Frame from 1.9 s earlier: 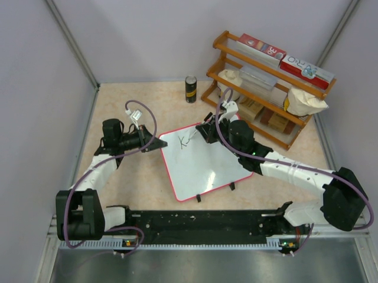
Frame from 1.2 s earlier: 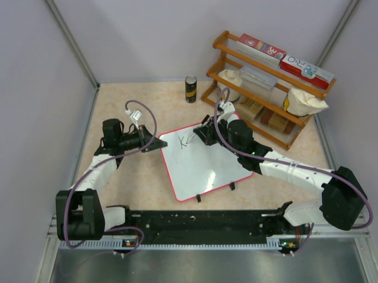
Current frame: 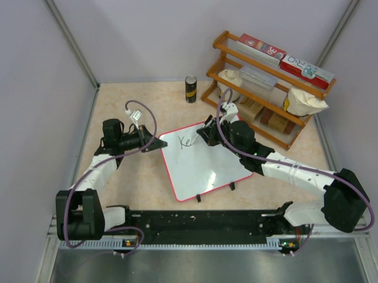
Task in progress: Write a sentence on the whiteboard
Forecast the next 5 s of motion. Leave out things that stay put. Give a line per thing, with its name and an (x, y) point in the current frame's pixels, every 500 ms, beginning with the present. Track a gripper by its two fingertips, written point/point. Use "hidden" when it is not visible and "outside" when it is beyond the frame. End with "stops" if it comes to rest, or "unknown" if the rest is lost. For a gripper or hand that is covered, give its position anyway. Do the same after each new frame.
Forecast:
white marker with black cap: (201, 130) (207, 124) (206, 126) (203, 127) (203, 127) (205, 126) (207, 124) (205, 124) (203, 126) (205, 127) (207, 126)
robot's right gripper: (199, 129)/(199, 129) (204, 123)/(205, 123) (203, 125)/(204, 125) (201, 127)/(201, 127) (201, 127)/(202, 127) (204, 125)/(204, 125) (205, 124)/(205, 124) (203, 124)/(203, 124) (202, 126)/(202, 126) (202, 127)/(203, 127) (205, 126)/(206, 126)

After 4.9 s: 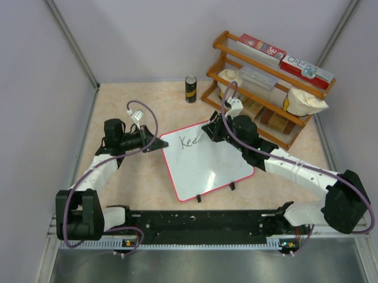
robot's right gripper: (204, 126)/(205, 126) (207, 124)/(208, 124) (209, 122)/(209, 122) (207, 121)/(208, 121) (207, 122)/(207, 122) (208, 129)/(208, 129) (209, 132)/(209, 132) (209, 122)/(209, 121) (208, 123)/(208, 123) (209, 122)/(210, 122) (212, 124)/(212, 124)

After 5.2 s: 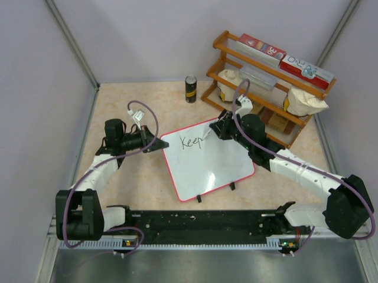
white marker with black cap: (214, 124) (212, 126) (215, 123) (219, 119) (221, 119) (221, 119) (222, 119) stops
robot's right gripper: (212, 124)/(212, 124) (210, 126)/(210, 126) (210, 125)/(210, 125) (218, 118)/(218, 118) (219, 118)/(219, 118) (219, 118)/(219, 118) (220, 118)/(220, 118) (223, 117)/(224, 117) stops

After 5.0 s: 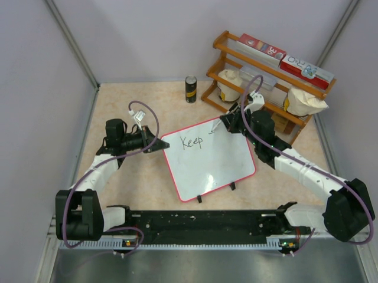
white marker with black cap: (224, 117) (224, 120) (224, 122) (225, 122) (227, 118) (231, 109) (229, 112) (229, 116) stops
robot's right gripper: (222, 116)/(223, 116) (222, 118)/(222, 118) (222, 121)/(223, 121) (223, 122)/(224, 122) (225, 119)/(226, 119) (229, 107)/(230, 107) (227, 110)/(227, 110) (226, 115)/(227, 115) (227, 120)/(228, 120) (227, 119)/(227, 119) (226, 116)/(227, 116)

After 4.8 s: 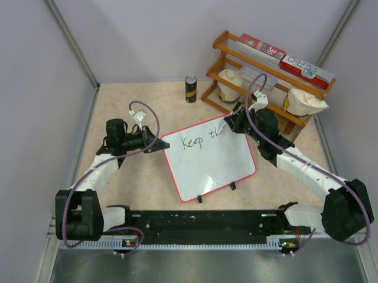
white marker with black cap: (229, 118) (229, 116) (229, 115) (231, 117) (232, 118) (233, 117) (233, 117) (234, 116) (236, 114) (235, 113) (233, 116)
robot's right gripper: (227, 117)/(227, 117) (227, 115)/(227, 115) (227, 115)/(228, 115) (229, 116)/(229, 116) (230, 119)/(230, 119) (232, 115)/(233, 115) (231, 116)/(232, 116) (232, 115)/(233, 116) (235, 114)/(235, 114) (232, 113)/(233, 113) (231, 116)/(232, 116)

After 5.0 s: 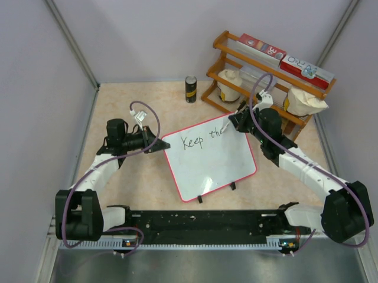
white marker with black cap: (233, 117) (235, 120) (237, 118) (242, 115) (242, 123) (241, 130) (236, 134) (224, 139) (210, 141) (205, 140) (206, 137)
robot's right gripper: (231, 116)/(232, 117) (234, 119)/(234, 119) (235, 116)/(236, 116) (240, 113)/(241, 113) (240, 123)/(240, 123) (239, 129)/(240, 129) (238, 132)/(239, 132) (223, 140)/(223, 140) (208, 141)/(208, 140) (201, 139)/(201, 139) (203, 135)/(204, 135)

